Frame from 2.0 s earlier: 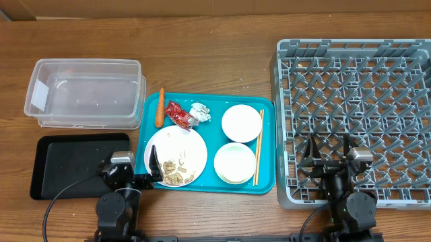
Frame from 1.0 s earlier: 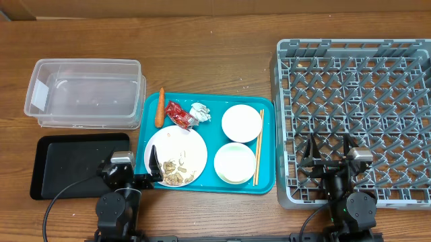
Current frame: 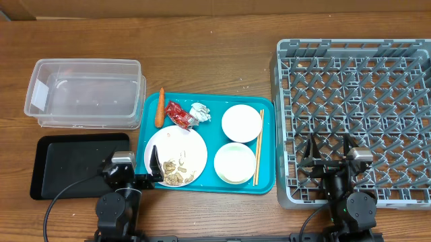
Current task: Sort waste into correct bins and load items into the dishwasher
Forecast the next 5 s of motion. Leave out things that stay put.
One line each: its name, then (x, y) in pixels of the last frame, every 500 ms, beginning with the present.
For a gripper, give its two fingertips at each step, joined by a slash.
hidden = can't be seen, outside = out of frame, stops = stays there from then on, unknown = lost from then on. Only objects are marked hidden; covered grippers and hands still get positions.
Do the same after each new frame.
white cup: (235, 163) (235, 163) (235, 163) (235, 163) (236, 158) (240, 134) (248, 116) (269, 124) (278, 130) (288, 130) (345, 143)
robot's left gripper: (119, 148)/(154, 147) (128, 133)/(166, 143) (143, 107)/(180, 113) (203, 131)/(232, 142) (222, 151)/(237, 161) (228, 155)/(228, 155) (234, 106)/(234, 106) (256, 113)/(256, 113) (269, 118)/(269, 119) (255, 99)/(261, 116) (225, 87)/(235, 93)
robot's right gripper: (308, 135)/(343, 135) (303, 144)/(337, 138) (294, 123)/(328, 119) (304, 120)/(336, 131) (337, 124)/(364, 147) (337, 123)/(365, 147) (305, 127)/(331, 131) (292, 143)/(298, 122) (282, 152)/(283, 132) (283, 142)/(291, 128) (351, 134)/(368, 148)

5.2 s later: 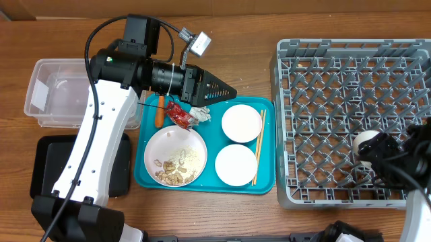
white cup: (368, 148) (365, 154) (363, 160) (361, 163) hidden hidden hidden (361, 163) (361, 163) hidden (361, 163)
pink bowl: (242, 123) (242, 123) (242, 123) (242, 123) (242, 123) (242, 123) (239, 123) (237, 123) (241, 109) (298, 80) (374, 69)
robot's left gripper: (225, 87)/(235, 93) (221, 94)/(234, 97) (229, 109)/(254, 122) (211, 99)/(235, 104) (213, 115)/(233, 119) (156, 88)/(190, 86) (137, 96)/(178, 90) stops
robot's right gripper: (359, 147)/(376, 165) (349, 150)/(373, 174) (361, 135)/(388, 158) (345, 127)/(368, 144) (320, 133)/(340, 140) (260, 133)/(281, 132) (248, 124)/(267, 125) (251, 126)/(259, 127) (258, 125)/(258, 125) (325, 86)/(325, 86) (390, 83)/(390, 83)

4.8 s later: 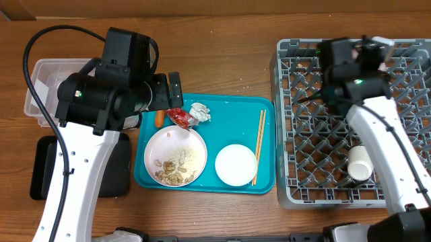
pink bowl: (372, 67) (375, 72) (373, 82) (372, 85) (353, 85) (335, 98) (329, 101) stops
white bowl: (236, 165) (236, 165) (236, 165) (236, 165) (236, 165) (236, 165) (236, 165) (235, 153) (234, 125) (294, 100) (395, 75)
robot's right gripper: (382, 82)/(382, 82) (380, 91)/(380, 91) (379, 90)/(380, 90) (381, 93)/(381, 93) (358, 90)/(361, 90) (317, 93)/(335, 87) (257, 121)/(279, 113) (249, 165)/(263, 159) (251, 148)/(251, 148) (344, 77)/(344, 77) (416, 85)/(416, 85)

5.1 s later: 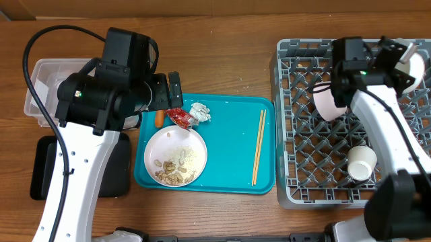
white bowl: (409, 72) (388, 82) (376, 82) (364, 91) (353, 104) stops
wooden chopstick: (257, 147) (257, 147) (257, 147) (257, 147) (257, 147) (257, 147) (257, 147) (257, 147) (256, 148) (257, 123) (297, 107)
robot's right gripper: (412, 86)/(412, 86) (394, 93)/(394, 93) (378, 98)/(380, 98) (354, 95)/(375, 96) (316, 98)/(338, 102) (260, 138)/(273, 138) (248, 142)/(256, 143) (254, 137)/(261, 139) (258, 140)/(260, 141) (249, 124)/(249, 124) (302, 96)/(302, 96)

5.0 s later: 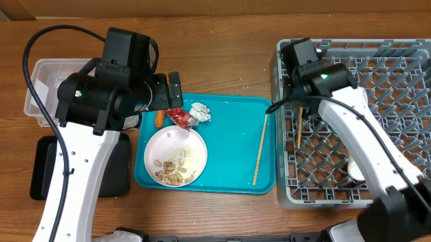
wooden chopstick: (301, 106) (294, 120) stops
wooden chopstick: (260, 148) (260, 148) (260, 148) (260, 148) (264, 150) (257, 150) (256, 150) (256, 150) (256, 150) (255, 144) (251, 128)
robot's right gripper: (303, 97)/(303, 97) (282, 108)/(292, 107) (251, 131)/(260, 130) (258, 137)/(259, 137) (269, 141)/(275, 140) (259, 140)/(267, 139) (253, 139)/(263, 137) (256, 152)/(261, 151) (254, 135)/(254, 135) (252, 142)/(261, 139) (254, 153)/(257, 152)

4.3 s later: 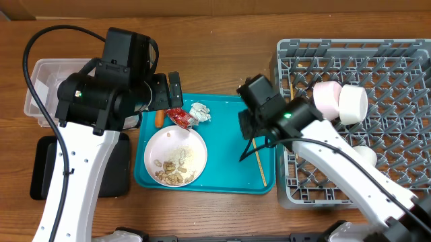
wooden chopstick: (256, 150) (253, 135) (249, 119) (262, 104) (294, 114) (294, 118) stops
robot's left gripper: (137, 96)/(178, 90) (137, 96)/(178, 90) (137, 97)/(178, 90) (137, 96)/(178, 90) (137, 96)/(178, 90) (137, 97)/(178, 90) (137, 96)/(178, 90) (137, 97)/(178, 90) (143, 92)/(182, 85) (151, 89)/(189, 83) (193, 105)/(217, 107)
robot's right gripper: (251, 123)/(256, 122) (252, 154)/(263, 150) (258, 154)/(258, 153) (274, 103)/(274, 103) (293, 106)/(297, 105) (291, 97)/(306, 96) (296, 105)/(338, 100) (293, 104)/(334, 99) (284, 98)/(324, 94) (280, 98)/(319, 93) (278, 98)/(317, 94)

